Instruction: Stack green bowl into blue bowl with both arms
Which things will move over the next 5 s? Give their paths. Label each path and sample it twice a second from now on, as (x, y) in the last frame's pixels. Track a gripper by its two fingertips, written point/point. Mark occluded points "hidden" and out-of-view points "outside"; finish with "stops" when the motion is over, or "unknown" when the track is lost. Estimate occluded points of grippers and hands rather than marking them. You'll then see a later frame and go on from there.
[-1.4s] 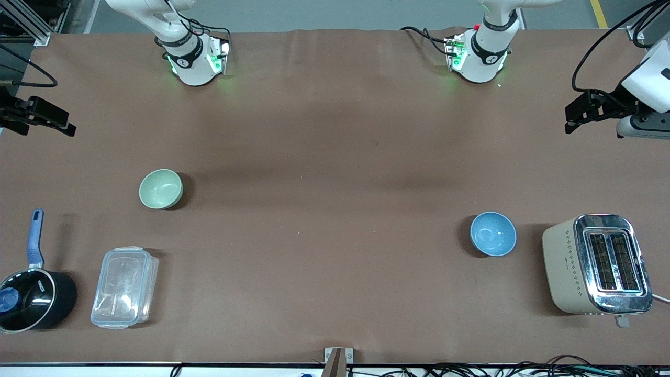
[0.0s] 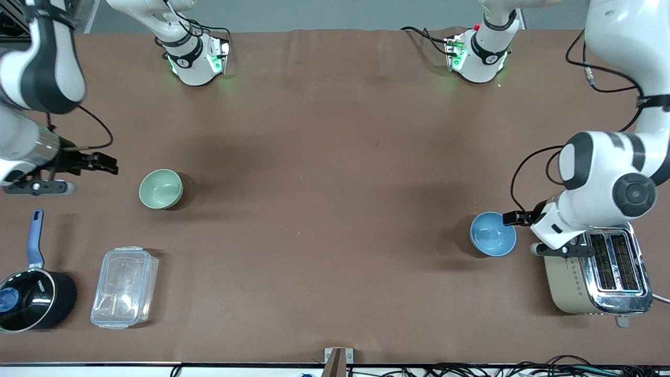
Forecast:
green bowl: (160, 188) (160, 188) (160, 188) (162, 183) (151, 170) (175, 166) (250, 174) (310, 183) (320, 193) (320, 198) (319, 198)
blue bowl: (493, 234) (493, 234) (481, 238) (398, 225) (329, 203) (320, 200) stops
robot's left gripper: (506, 224)/(539, 225) (503, 238)/(531, 238) (499, 239)/(506, 238) (417, 228)/(419, 227) (343, 195)/(345, 195) (331, 209)/(343, 206) (429, 242)/(465, 234) (526, 216)/(568, 209) (562, 158)/(608, 157) (555, 127)/(600, 126) (548, 126)/(593, 126)
robot's right gripper: (80, 172)/(115, 171) (122, 187)/(151, 186) (139, 192)/(161, 192) (144, 187)/(150, 186) (134, 175)/(136, 175) (148, 165)/(150, 165) (233, 173)/(235, 173) (295, 178)/(297, 179) (301, 189)/(303, 190) (303, 192)/(305, 193) (297, 190)/(310, 195)

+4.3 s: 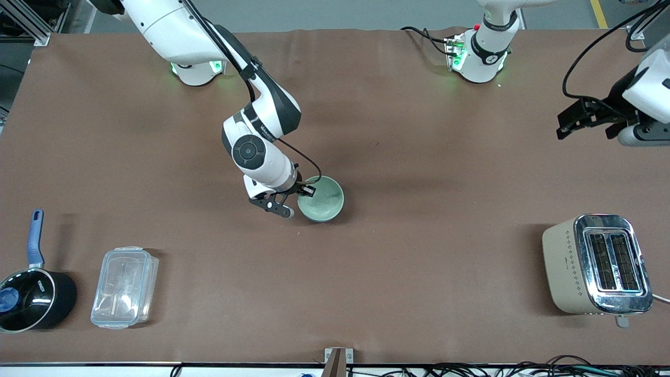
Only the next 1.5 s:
robot's left gripper: (559, 137)/(604, 137) (550, 126)/(595, 126) (552, 126)/(597, 126) (558, 128)/(603, 127)
robot's right gripper: (303, 192)/(304, 192) (301, 191)/(306, 193) (280, 185)/(305, 193) (128, 173)/(167, 179)

